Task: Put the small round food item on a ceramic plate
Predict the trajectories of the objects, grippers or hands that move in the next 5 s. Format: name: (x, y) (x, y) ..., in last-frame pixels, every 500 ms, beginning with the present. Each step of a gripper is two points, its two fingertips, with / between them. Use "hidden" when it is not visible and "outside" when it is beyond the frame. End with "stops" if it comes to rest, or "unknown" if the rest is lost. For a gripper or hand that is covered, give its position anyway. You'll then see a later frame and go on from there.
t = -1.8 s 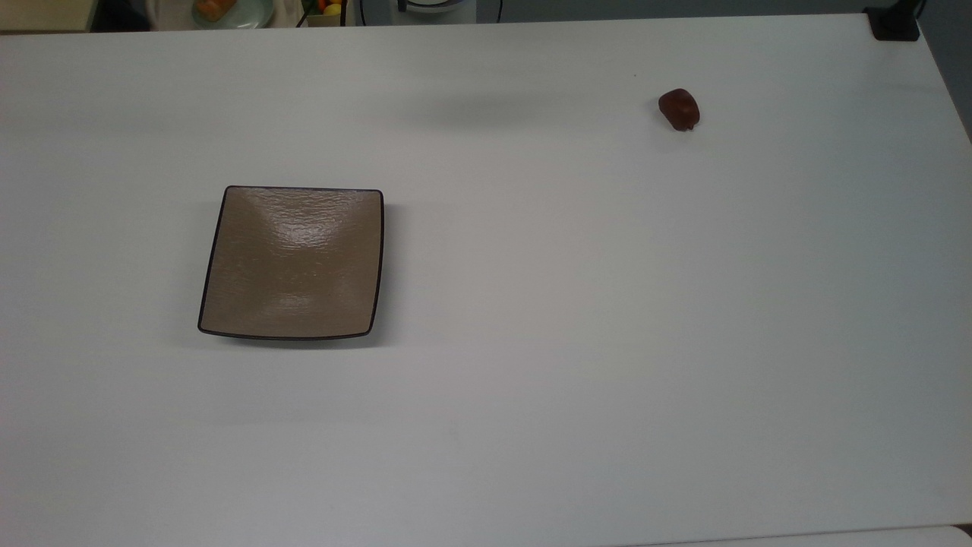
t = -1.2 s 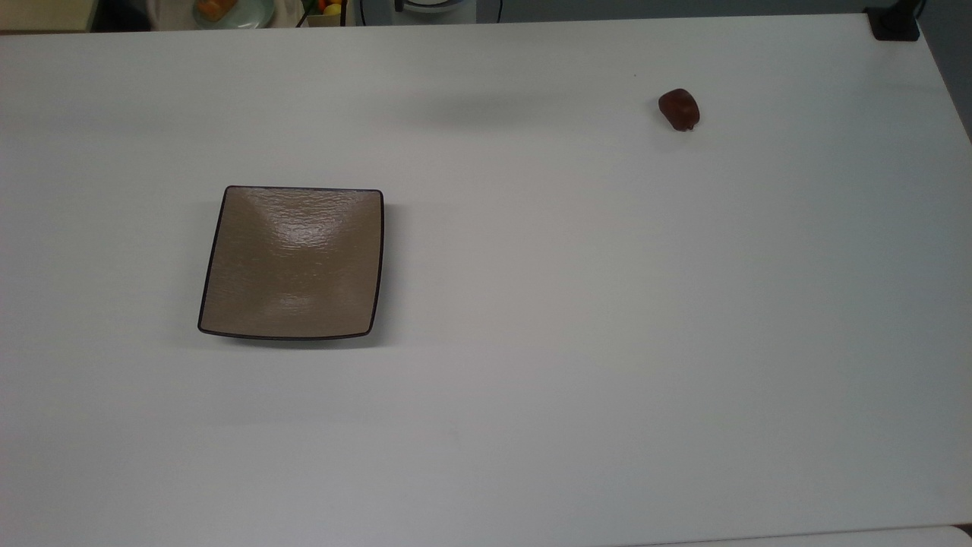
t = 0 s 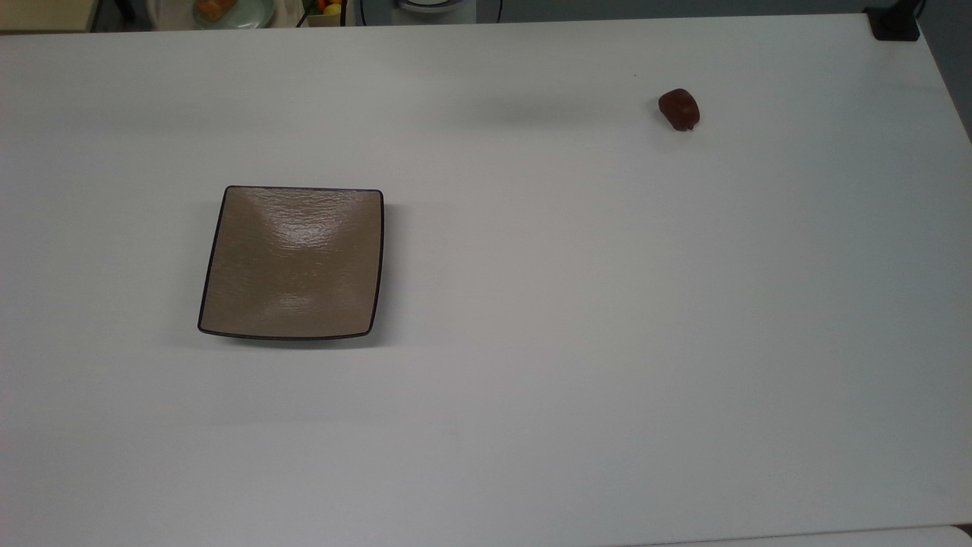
small reddish-brown food item: (679, 109) (679, 109) (679, 109) (679, 109) (679, 109) (679, 109) (679, 109) (679, 111) (683, 112) (658, 111) (584, 128)
black two-finger gripper: outside outside outside (659, 43)/(719, 10) (656, 72)/(713, 42) (654, 97)/(711, 72) (653, 115)/(705, 92) (659, 119)/(688, 103) (672, 118)/(691, 106) (646, 112)/(668, 104) (570, 123)/(597, 118)

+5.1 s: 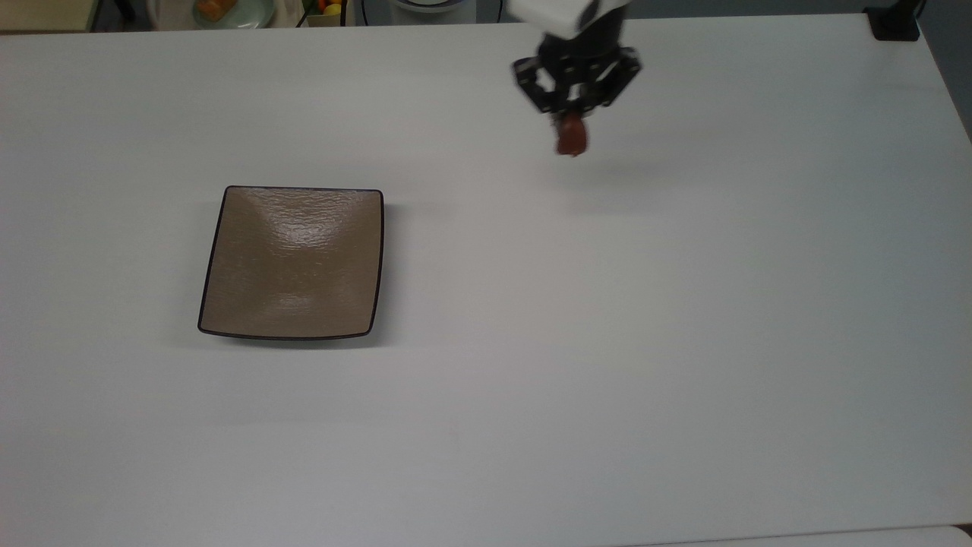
small reddish-brown food item: (569, 132) (433, 162) (325, 206) (282, 254) (297, 272) stops
black two-finger gripper: (554, 126)/(583, 122) (418, 153)/(446, 149) (309, 201)/(336, 195) (267, 250)/(294, 245) (278, 274)/(312, 267) (259, 273)/(333, 258) (238, 206)/(325, 196) (244, 106)/(341, 94) (328, 69)/(422, 60) (371, 56)/(464, 50) (368, 62)/(461, 56)

